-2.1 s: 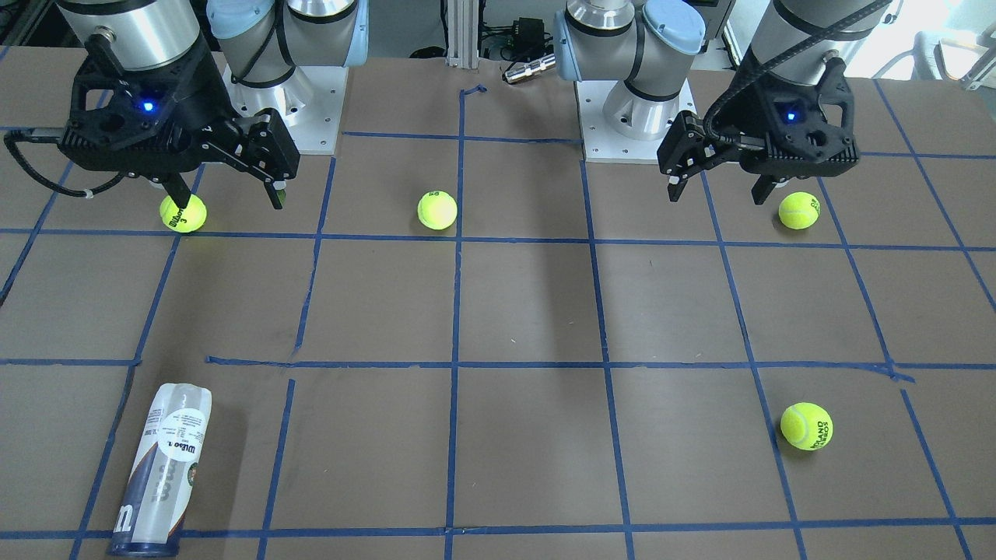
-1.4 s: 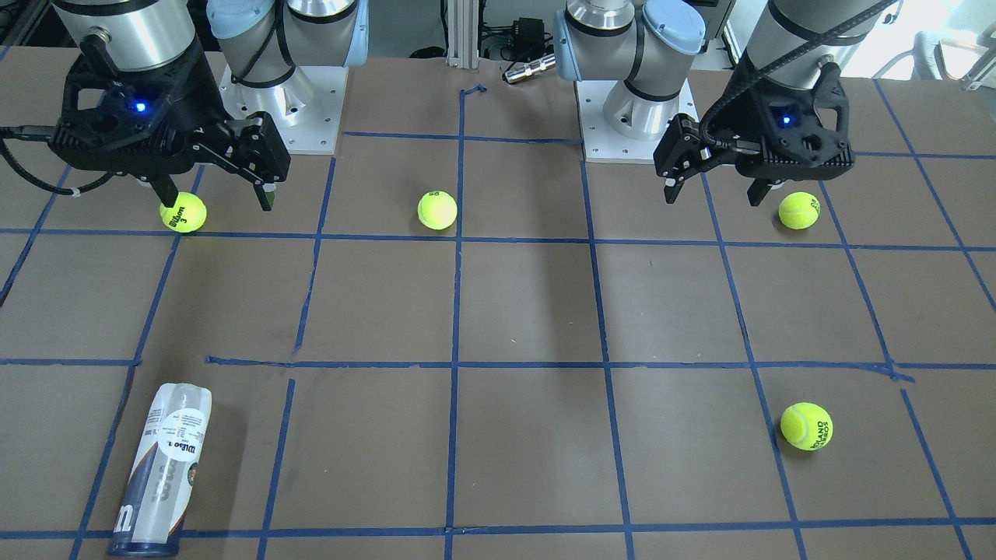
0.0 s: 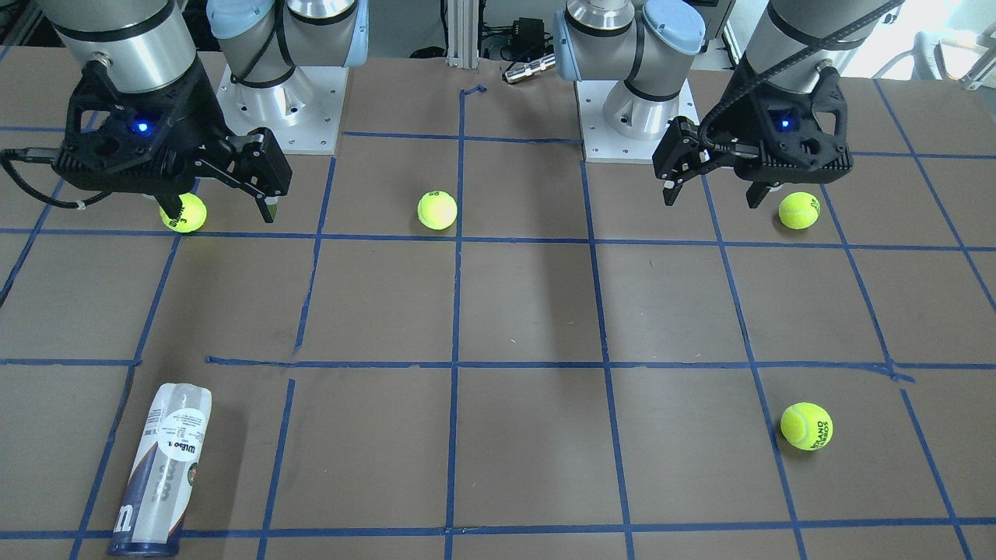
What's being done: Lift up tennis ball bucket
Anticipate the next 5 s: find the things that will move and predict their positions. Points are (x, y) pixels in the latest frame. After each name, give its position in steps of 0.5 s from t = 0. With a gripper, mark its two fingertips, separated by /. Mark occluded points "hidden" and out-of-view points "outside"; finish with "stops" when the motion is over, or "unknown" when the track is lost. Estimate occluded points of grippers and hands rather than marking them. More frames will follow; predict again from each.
white and blue tennis ball can: (162, 468) (162, 468) (162, 468) (162, 468) (162, 468) (161, 467) (159, 466) (157, 465) (236, 452) (335, 436) (433, 419)
robot's left gripper: (745, 203)/(669, 201) (746, 205)/(670, 203) (742, 208)/(667, 206) (740, 206)/(666, 203) (738, 205)/(663, 202) (738, 205)/(664, 202) (740, 206)/(665, 204) (740, 209)/(666, 207) (742, 211)/(668, 209) (754, 212)/(679, 211) (780, 210)/(705, 212)
robot's right gripper: (267, 217)/(180, 213) (239, 246)/(153, 239) (204, 319)/(121, 312) (171, 430)/(96, 426) (192, 473)/(122, 473) (204, 475)/(138, 476) (200, 476)/(150, 476) (194, 475)/(147, 476) (239, 452)/(188, 463) (357, 417)/(317, 447) (448, 403)/(436, 443)

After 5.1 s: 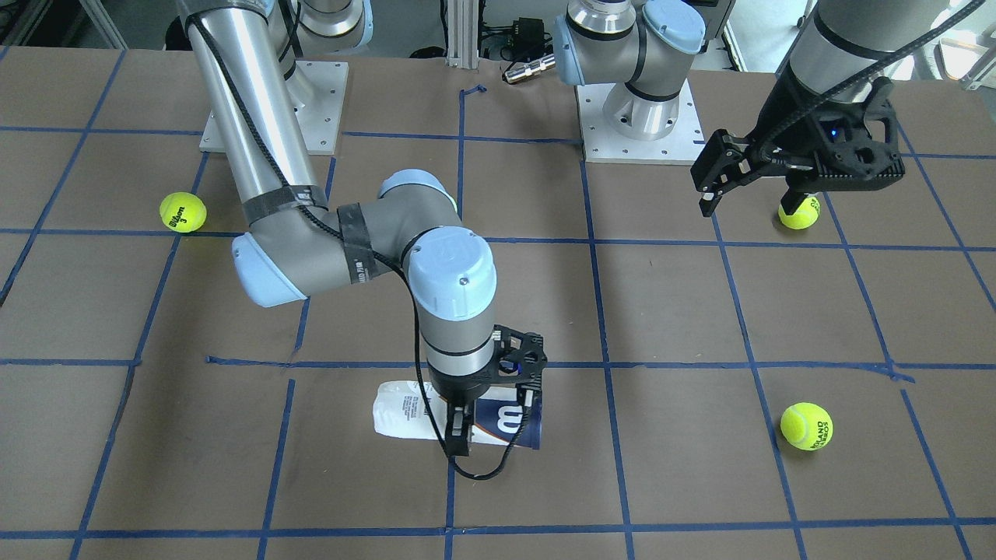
white and blue tennis ball can: (458, 415) (486, 422) (515, 429) (529, 432) stops
robot's left gripper: (781, 210)/(706, 212) (779, 210)/(704, 212) (775, 210)/(702, 212) (775, 210)/(701, 212) (775, 210)/(701, 212) (766, 222)/(693, 223) (739, 275)/(670, 273) (710, 324)/(647, 319) (671, 375)/(615, 368) (640, 409)/(589, 402) (615, 423)/(570, 417)
robot's right gripper: (468, 400)/(463, 441) (510, 404)/(516, 444) (524, 411)/(532, 453) (525, 398)/(537, 453) (479, 379)/(482, 441) (350, 324)/(318, 390) (277, 271)/(189, 306) (283, 241)/(189, 245) (295, 220)/(206, 218) (298, 195)/(212, 192) (299, 195)/(213, 192)

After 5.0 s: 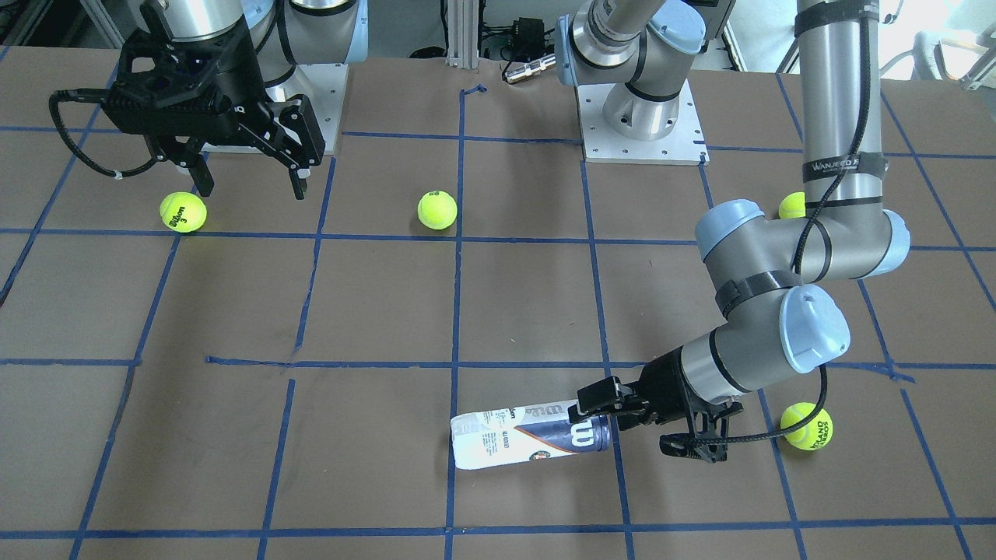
white and blue tennis ball can: (529, 432) (529, 432) (518, 436) (554, 450) (603, 467) (608, 457) (580, 427) (565, 420) (552, 415) (545, 412) (545, 412)
robot's left gripper: (616, 423)/(571, 417) (602, 421)/(560, 416) (579, 424)/(560, 422) (596, 448)/(588, 449) (647, 468)/(647, 468) (617, 448)/(617, 448) (575, 410)/(575, 410) (559, 400)/(559, 400) (550, 404)/(548, 404) (579, 404)/(520, 390) (620, 342)/(539, 325)

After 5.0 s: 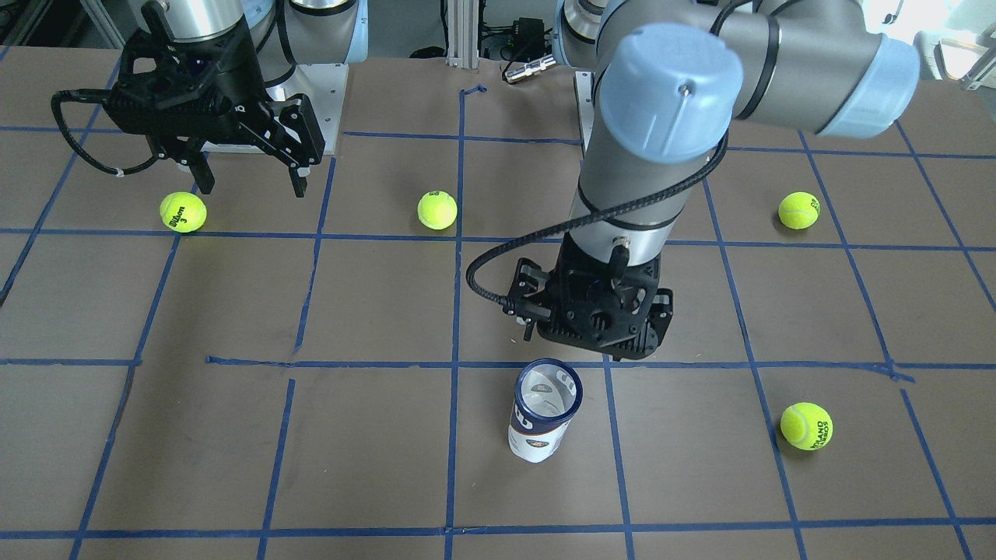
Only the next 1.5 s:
robot's left gripper: (618, 345)/(537, 328) (689, 263)/(607, 257) (715, 244)/(637, 244) (718, 217)/(642, 212)

